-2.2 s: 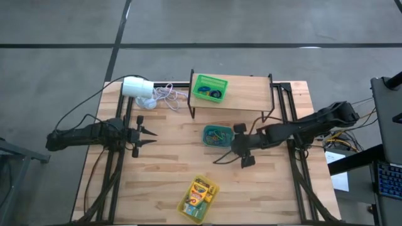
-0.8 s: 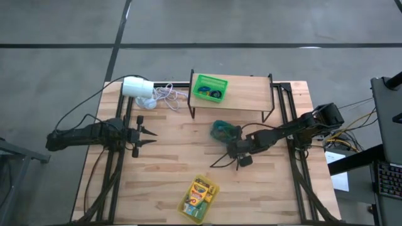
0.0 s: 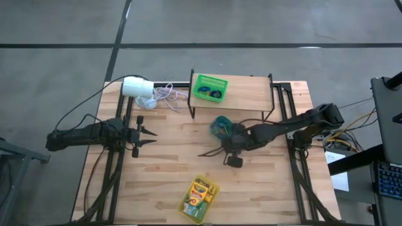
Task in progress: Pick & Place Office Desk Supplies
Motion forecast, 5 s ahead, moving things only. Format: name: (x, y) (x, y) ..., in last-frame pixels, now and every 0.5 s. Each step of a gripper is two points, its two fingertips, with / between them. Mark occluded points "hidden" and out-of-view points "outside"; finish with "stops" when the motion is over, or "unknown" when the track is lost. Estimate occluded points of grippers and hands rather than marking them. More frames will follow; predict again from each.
teal basket of rubber bands: (224, 129) (231, 126) (240, 110) (249, 93) (257, 84) (258, 85) (259, 87) stops
robot's right gripper: (228, 147)/(228, 147) (230, 144)/(230, 144) (237, 129)/(237, 129) (244, 108)/(244, 108) (249, 97)/(249, 97) (245, 97)/(245, 97) (249, 98)/(249, 98) (250, 100)/(250, 100) (249, 101)/(250, 100) (248, 101)/(251, 99) (248, 99)/(253, 96)

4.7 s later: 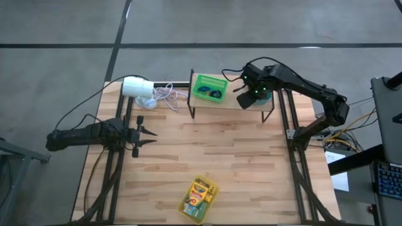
robot's right gripper: (249, 101)/(252, 98) (246, 95)/(251, 92) (233, 104)/(237, 101) (220, 133)/(223, 129) (212, 157)/(215, 152) (210, 170)/(213, 162) (207, 176)/(210, 167) (207, 179)/(210, 169) (207, 180)/(211, 171) (209, 186)/(212, 176) (212, 188)/(215, 178)

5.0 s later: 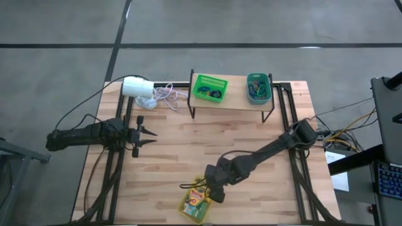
yellow basket with crayons: (198, 199) (198, 199) (199, 198) (206, 193) (213, 189) (221, 181) (229, 156) (235, 134) (233, 126) (231, 118) (231, 111)
robot's right gripper: (212, 188)/(215, 178) (211, 182)/(213, 176) (212, 181)/(213, 178) (213, 180)/(213, 180) (219, 175)/(219, 175) (228, 158)/(228, 158) (235, 127)/(235, 127) (237, 116)/(237, 116) (238, 105)/(238, 105) (237, 96)/(237, 96) (240, 96)/(240, 96)

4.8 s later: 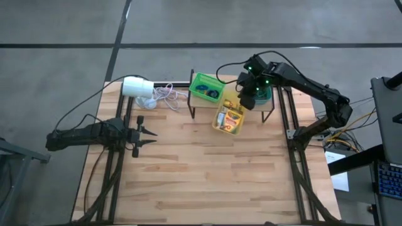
yellow basket with crayons: (231, 113) (232, 108) (232, 101) (234, 96) (235, 94) (237, 93) stops
robot's right gripper: (239, 97)/(239, 97) (241, 94)/(241, 94) (242, 85)/(242, 85) (243, 80)/(243, 80) (243, 77)/(243, 77) (243, 77)/(243, 77) (244, 78)/(245, 75) (244, 77)/(245, 73) (236, 93)/(237, 88) (233, 105)/(233, 100) (233, 104)/(233, 99)

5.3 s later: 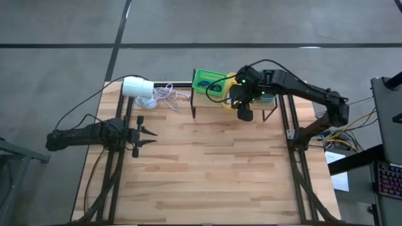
robot's right gripper: (232, 108)/(232, 103) (234, 113)/(233, 107) (236, 108)/(235, 103) (238, 104)/(238, 100) (239, 103)/(238, 99) (235, 103)/(235, 97) (221, 110)/(221, 106) (198, 117)/(198, 117) (212, 122)/(212, 122) (238, 123)/(238, 123) (250, 123)/(250, 123)

